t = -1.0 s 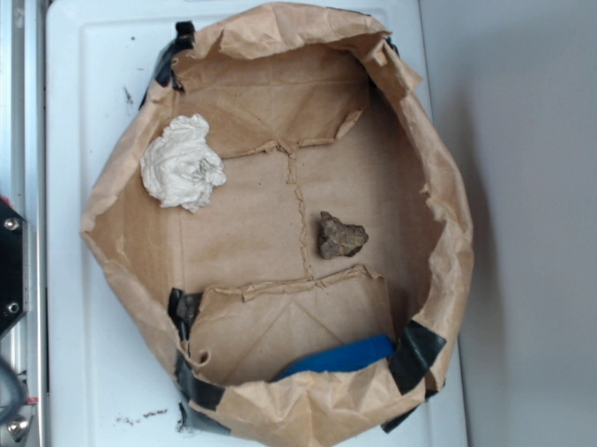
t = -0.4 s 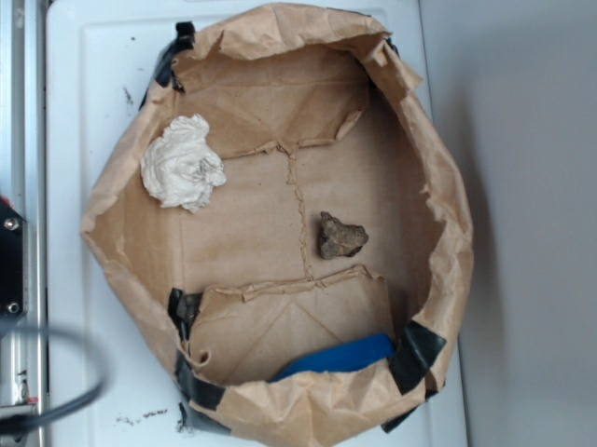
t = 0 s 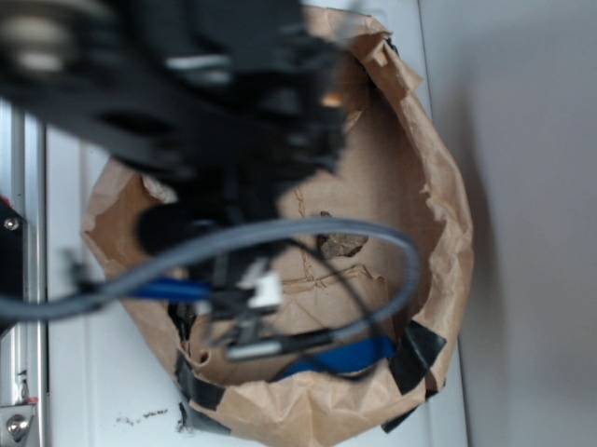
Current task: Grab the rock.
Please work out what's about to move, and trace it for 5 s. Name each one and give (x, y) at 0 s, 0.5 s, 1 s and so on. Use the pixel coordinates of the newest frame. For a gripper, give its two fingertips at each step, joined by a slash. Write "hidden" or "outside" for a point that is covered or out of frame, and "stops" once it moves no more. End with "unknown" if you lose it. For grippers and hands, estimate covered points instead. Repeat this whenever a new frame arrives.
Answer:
black robot gripper: (244, 149)/(241, 265) (300, 152)/(295, 260) (340, 166)/(333, 266) (354, 197)/(345, 291) (351, 219)/(341, 311) (361, 228)/(349, 317) (375, 233)/(360, 317) (359, 253)/(354, 282) (334, 223)/(330, 256) (318, 179)/(313, 263) (323, 197)/(315, 291)

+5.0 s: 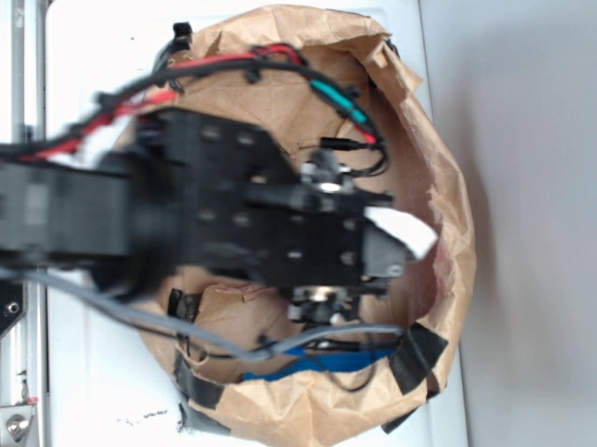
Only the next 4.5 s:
blue plastic bottle: (328, 373) (328, 373) (328, 370) (328, 374) (328, 374) (328, 373) (328, 373) (328, 369) (326, 346) (326, 359)
black robot gripper: (323, 197)/(315, 291) (354, 203)/(345, 282) (364, 233)/(360, 259) (350, 212)/(345, 245) (335, 183)/(325, 247) (324, 164)/(311, 253) (330, 184)/(315, 270) (344, 196)/(331, 268) (340, 216)/(332, 255) (334, 214)/(326, 253)

